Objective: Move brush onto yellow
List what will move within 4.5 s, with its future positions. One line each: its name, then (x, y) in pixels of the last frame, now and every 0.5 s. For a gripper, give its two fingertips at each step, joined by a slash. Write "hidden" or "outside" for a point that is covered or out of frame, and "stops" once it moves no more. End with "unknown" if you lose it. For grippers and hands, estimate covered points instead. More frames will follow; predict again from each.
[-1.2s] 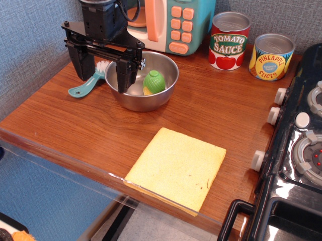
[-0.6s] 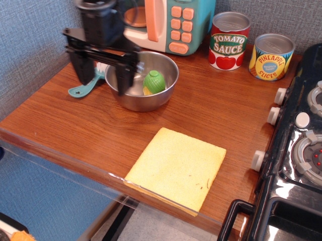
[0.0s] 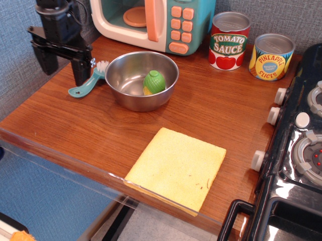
teal brush with white bristles: (92, 79) (92, 79) (92, 78) (93, 77) (93, 79) (98, 83) (127, 98) (156, 113) (175, 137) (165, 156)
metal bowl: (142, 81) (142, 81) (142, 81) (145, 80) (149, 81) (152, 81) stops
green and yellow toy corn: (154, 83) (154, 83) (154, 83) (157, 84) (161, 84) (164, 84) hidden hidden (164, 84) (164, 84)
black robot gripper: (50, 74)/(80, 85) (59, 75)/(85, 86) (66, 81)/(91, 92) (74, 82)/(98, 92) (80, 84)/(97, 91) (90, 89)/(102, 93) (119, 104)/(134, 109) (149, 118)/(166, 124) (167, 140)/(186, 148) (149, 147)/(181, 162)

